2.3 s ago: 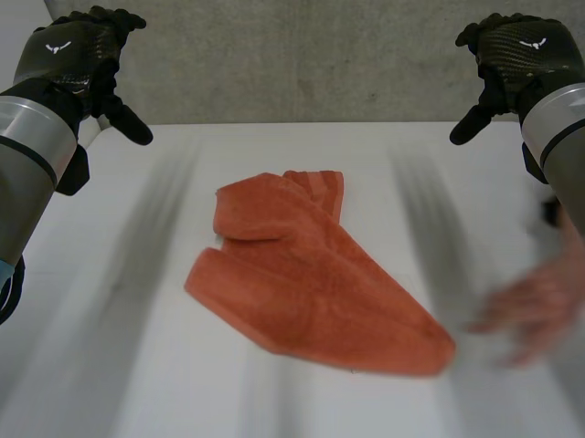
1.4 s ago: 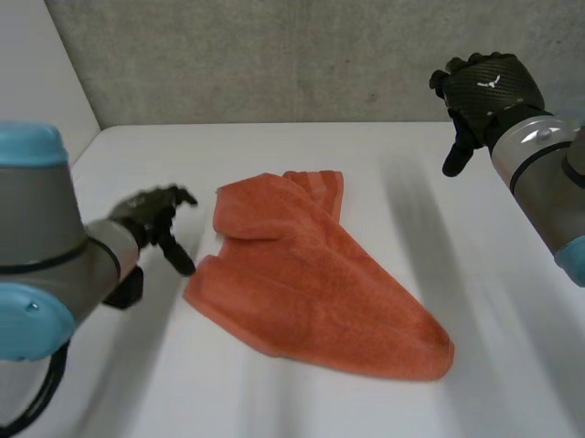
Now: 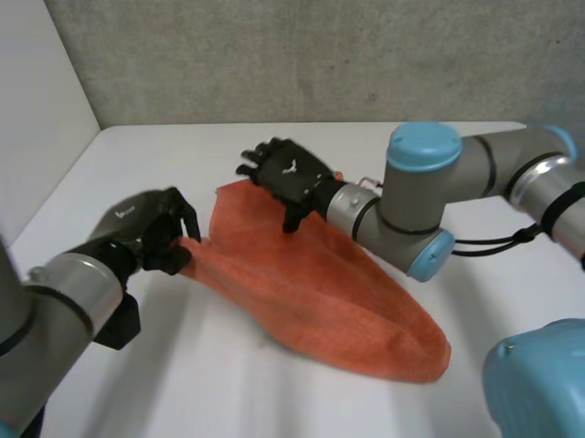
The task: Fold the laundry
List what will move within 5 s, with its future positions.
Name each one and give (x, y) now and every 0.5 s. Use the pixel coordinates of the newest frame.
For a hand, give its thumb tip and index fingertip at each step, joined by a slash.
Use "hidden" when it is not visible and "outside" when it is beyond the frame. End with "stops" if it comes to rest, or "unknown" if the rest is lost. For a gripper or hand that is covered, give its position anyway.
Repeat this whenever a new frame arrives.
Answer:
orange towel: (314, 279) (288, 278) (245, 201) (264, 265) (263, 267) (263, 265) (263, 264) (262, 267) (262, 267) (262, 268) (260, 261)
left robot hand: (186, 257)/(197, 240) (155, 203)/(168, 189) (105, 130)/(115, 109) (121, 177)/(133, 162) (119, 193)/(131, 179) (113, 186)/(125, 171) (109, 180)/(122, 165) (113, 191)/(126, 175) (114, 193)/(127, 177) (115, 194)/(128, 179) (117, 198)/(130, 183)
right robot hand: (289, 229)/(239, 171) (261, 232)/(232, 201) (351, 173)/(336, 146) (317, 249)/(272, 172) (327, 267)/(275, 224) (362, 170)/(328, 130) (355, 201)/(322, 154) (332, 232)/(304, 197) (334, 228)/(306, 188) (337, 225)/(309, 181) (335, 205)/(312, 174)

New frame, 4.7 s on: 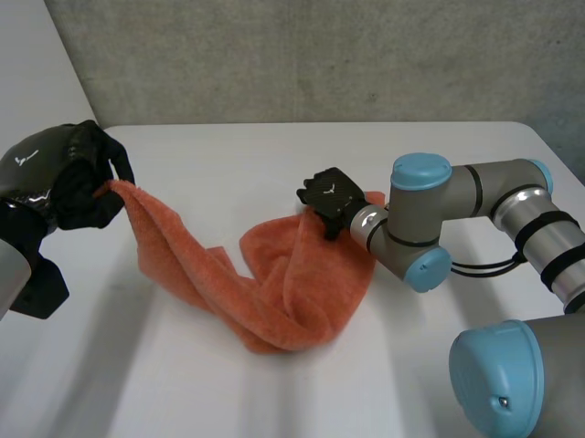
orange towel: (262, 269) (258, 255) (320, 224) (319, 175) (317, 126) (319, 193) (320, 261) (320, 187) (300, 53) (314, 162) (329, 272)
left robot hand: (118, 199)/(131, 184) (117, 197)/(130, 183) (90, 191)/(100, 173) (103, 155)/(111, 135) (116, 119)/(122, 96) (97, 176)/(107, 158) (78, 234)/(91, 220) (117, 115)/(127, 94) (104, 97)/(110, 69) (104, 177)/(115, 153) (103, 257)/(121, 236)
right robot hand: (329, 236)/(303, 197) (339, 184)/(319, 158) (477, 148)/(464, 126) (488, 132)/(481, 106) (499, 116)/(497, 87) (537, 181)/(527, 153) (576, 246)/(558, 219) (523, 93)/(512, 64) (492, 108)/(484, 78) (519, 188)/(503, 158) (546, 267)/(521, 239)

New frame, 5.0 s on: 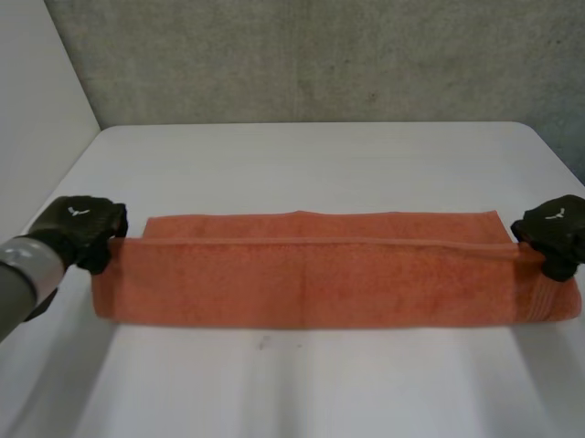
orange towel: (329, 272) (323, 258) (323, 252) (329, 253) (347, 255) (393, 265) (306, 272) (297, 272) (283, 272) (271, 275) (268, 286)
left robot hand: (103, 257)/(121, 236) (142, 238)/(158, 191) (164, 240)/(182, 173) (176, 255)/(198, 173) (175, 258)/(193, 176) (171, 254)/(187, 171) (168, 252)/(185, 167) (187, 257)/(203, 168) (178, 267)/(190, 177) (181, 273)/(191, 184) (218, 276)/(232, 190)
right robot hand: (546, 267)/(521, 239) (512, 237)/(494, 190) (513, 248)/(496, 190) (536, 287)/(519, 224) (567, 270)/(559, 248) (521, 180)/(508, 157) (254, 323)/(204, 271) (279, 298)/(232, 238) (259, 307)/(214, 256) (252, 303)/(213, 251) (301, 262)/(276, 182)

